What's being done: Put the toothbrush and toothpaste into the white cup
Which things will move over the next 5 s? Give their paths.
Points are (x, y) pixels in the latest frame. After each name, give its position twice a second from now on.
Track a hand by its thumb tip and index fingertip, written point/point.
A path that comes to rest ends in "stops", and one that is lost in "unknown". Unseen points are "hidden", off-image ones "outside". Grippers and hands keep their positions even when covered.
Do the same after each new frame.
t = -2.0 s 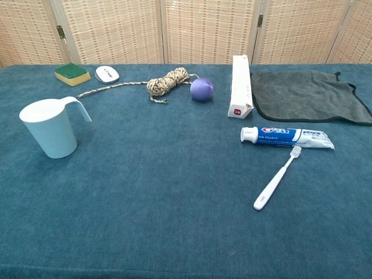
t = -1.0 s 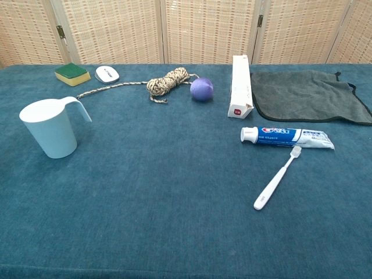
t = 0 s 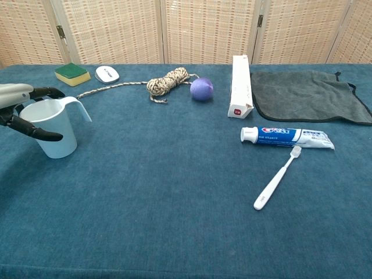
white cup with handle: (53, 127) (53, 126) (65, 121) (108, 119) (156, 131) (182, 147) (193, 152) stops
left robot hand: (61, 137)/(63, 96) (58, 138)/(63, 97) (68, 134)/(75, 92) (109, 135)/(121, 87) (154, 150)/(172, 99) (178, 167)/(199, 120) (196, 171)/(213, 119) (202, 141)/(209, 82) (109, 98)/(120, 23) (31, 89)/(37, 15) outside

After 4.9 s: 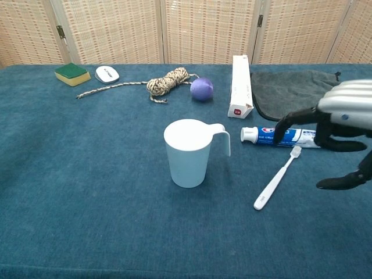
white toothbrush: (277, 178) (277, 178) (277, 178) (282, 181) (298, 190) (313, 206) (307, 196) (292, 164) (291, 144) (310, 158) (304, 178)
right robot hand: (318, 185)/(276, 142) (281, 201)/(262, 179) (273, 205)/(259, 188) (267, 208)/(260, 196) (265, 209)/(265, 198) (264, 200)/(270, 189) (266, 166)/(277, 156) (277, 125)/(285, 117) (297, 100)/(304, 94) (327, 116)/(331, 111) (371, 125)/(369, 70)

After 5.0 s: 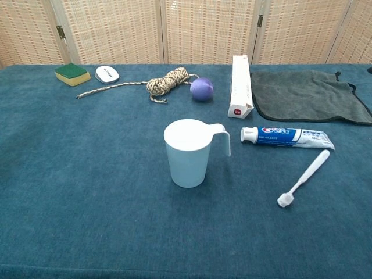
white toothbrush: (304, 178) (303, 179) (303, 179) (305, 179) (312, 182) (323, 189) (331, 194) (330, 150) (258, 88) (196, 71) (165, 83)
right robot hand: (371, 125)/(369, 70) (347, 167)/(332, 144) (307, 189)/(293, 172) (304, 190)/(295, 178) (304, 195)/(302, 184) (305, 196)/(309, 188) (306, 185)/(315, 180) (304, 134)/(314, 128) (238, 74)/(248, 70) (176, 55)/(187, 53) (146, 66)/(156, 64)

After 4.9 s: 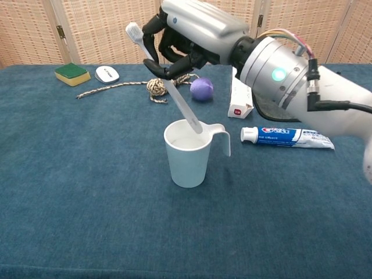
white toothbrush: (164, 78) (166, 105) (167, 127) (169, 136) stops
blue and white toothpaste tube: (287, 137) (287, 137) (287, 137) (287, 137) (287, 137) (287, 137) (288, 138) (286, 136) (260, 115) (246, 105) (264, 115)
right robot hand: (145, 62)/(156, 61) (150, 83)/(153, 78) (166, 97)/(155, 71) (217, 99)/(193, 48) (278, 113)/(257, 73) (271, 133)/(253, 102) (264, 147)/(251, 125) (256, 140)/(252, 122) (245, 106)/(242, 87) (253, 90)/(249, 74) (282, 104)/(273, 78)

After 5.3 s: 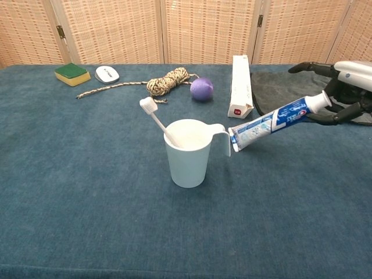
blue and white toothpaste tube: (279, 120) (282, 148) (282, 148) (280, 148) (277, 149) (274, 142) (262, 107) (234, 71) (199, 45) (183, 82) (190, 110)
right robot hand: (306, 116)/(289, 71) (319, 133)/(301, 90) (294, 146)/(280, 118) (270, 153)/(260, 131) (257, 153)/(253, 136) (254, 138)/(251, 123) (258, 100)/(260, 73) (240, 57)/(243, 28) (205, 19)/(205, 0) (187, 69)/(185, 28) (194, 99)/(188, 60)

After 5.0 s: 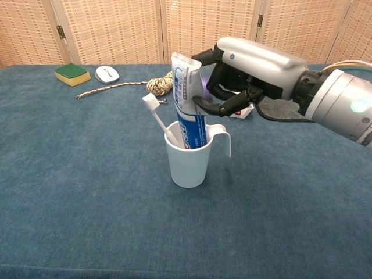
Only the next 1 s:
blue and white toothpaste tube: (190, 110) (195, 122) (197, 122)
right robot hand: (194, 99)/(188, 60) (222, 85)/(198, 38) (318, 73)/(291, 12)

